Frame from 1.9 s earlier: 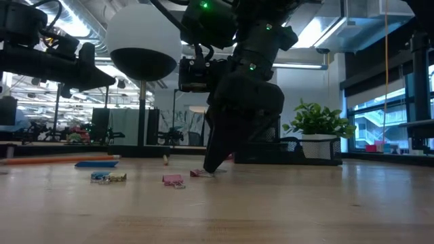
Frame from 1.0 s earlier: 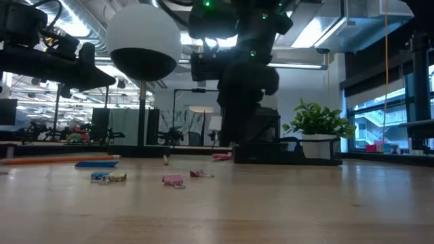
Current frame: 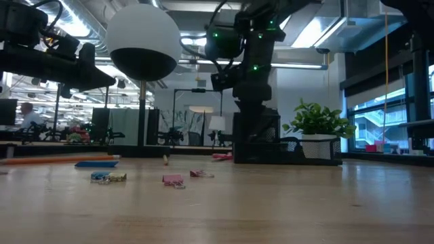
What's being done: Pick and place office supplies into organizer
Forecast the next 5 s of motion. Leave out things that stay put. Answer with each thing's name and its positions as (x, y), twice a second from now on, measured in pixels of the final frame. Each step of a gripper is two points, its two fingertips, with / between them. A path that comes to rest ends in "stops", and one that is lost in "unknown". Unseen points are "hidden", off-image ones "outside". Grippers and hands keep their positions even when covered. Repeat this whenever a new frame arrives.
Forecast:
robot's right gripper: (244, 138)/(244, 137) (246, 147)/(246, 146) (244, 147)/(245, 146) (244, 148)/(245, 146) (242, 143)/(243, 141) (213, 112)/(214, 112) (203, 96)/(204, 99) (186, 81)/(194, 92) (175, 114)/(190, 123) (184, 154)/(198, 154) (186, 176)/(202, 172)

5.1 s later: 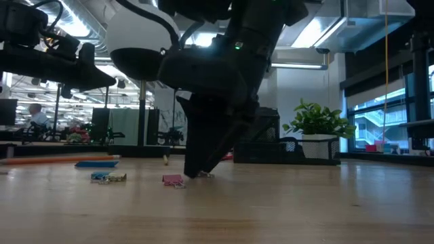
pink binder clip: (201, 174) (201, 174) (203, 174) (212, 150) (222, 127) (230, 108) hidden hidden hidden hidden hidden
robot's right gripper: (187, 176)/(202, 173) (191, 176)/(203, 174) (194, 177)/(201, 175) (195, 176)/(200, 175) (207, 145)/(211, 144) (235, 111)/(236, 110) (243, 117)/(244, 116) (244, 127)/(247, 126) (253, 144)/(256, 141) (245, 144)/(249, 142) (245, 144)/(249, 142)

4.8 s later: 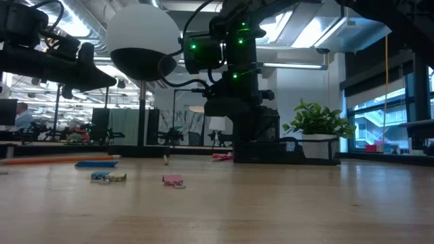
robot's right gripper: (245, 144)/(249, 142) (245, 144)/(249, 142) (244, 145)/(250, 141) (203, 101)/(209, 101) (165, 55)/(178, 64) (147, 27)/(170, 47) (139, 18)/(175, 50) (114, 21)/(164, 60) (144, 117)/(200, 134) (148, 154)/(206, 165) (150, 154)/(205, 164)

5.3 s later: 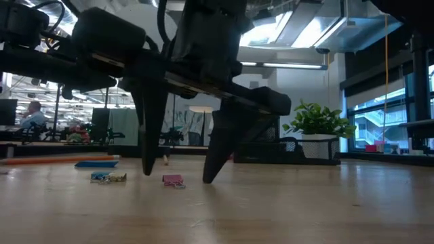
pink binder clip: (174, 181) (174, 181) (174, 181) (174, 181) (182, 181) (186, 181) (186, 181) (186, 181) (190, 181) (199, 180) (206, 181)
robot's right gripper: (146, 173)/(204, 182) (149, 182)/(208, 189) (145, 182)/(204, 189) (158, 185)/(215, 190) (174, 188)/(213, 190) (177, 188)/(211, 190) (181, 189)/(215, 190) (181, 189)/(215, 190) (186, 189)/(214, 191) (195, 190)/(208, 190) (198, 191)/(207, 190)

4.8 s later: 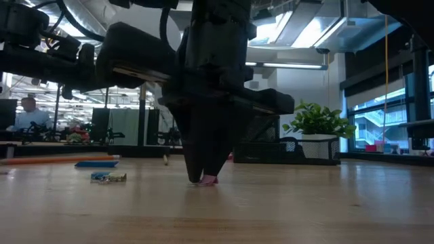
pink binder clip: (205, 180) (207, 181) (209, 181) (210, 182) (210, 182) (210, 182) (210, 182) (210, 182) hidden hidden (229, 110)
robot's right gripper: (196, 190)/(208, 190) (183, 185)/(205, 186) (194, 130)/(197, 133) (205, 132)/(182, 128) (210, 141)/(178, 137) (217, 159)/(184, 154) (233, 188)/(198, 181) (219, 187)/(197, 182) (209, 186)/(199, 183) (178, 119)/(180, 120) (226, 109)/(231, 108)

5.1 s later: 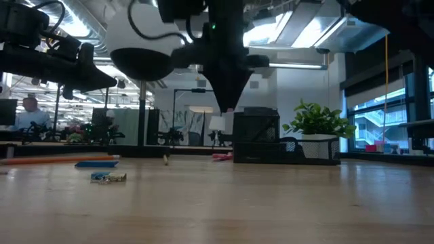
pink binder clip: (229, 110) (235, 113) (253, 135) hidden hidden hidden hidden hidden hidden hidden hidden
robot's right gripper: (226, 111)/(231, 111) (233, 116)/(238, 115) (255, 139)/(259, 136) (257, 151)/(261, 148) (255, 152)/(264, 146) (207, 96)/(221, 97) (218, 68)/(234, 71) (235, 68)/(245, 66) (247, 43)/(249, 48) (307, 47)/(303, 54) (328, 66)/(322, 73)

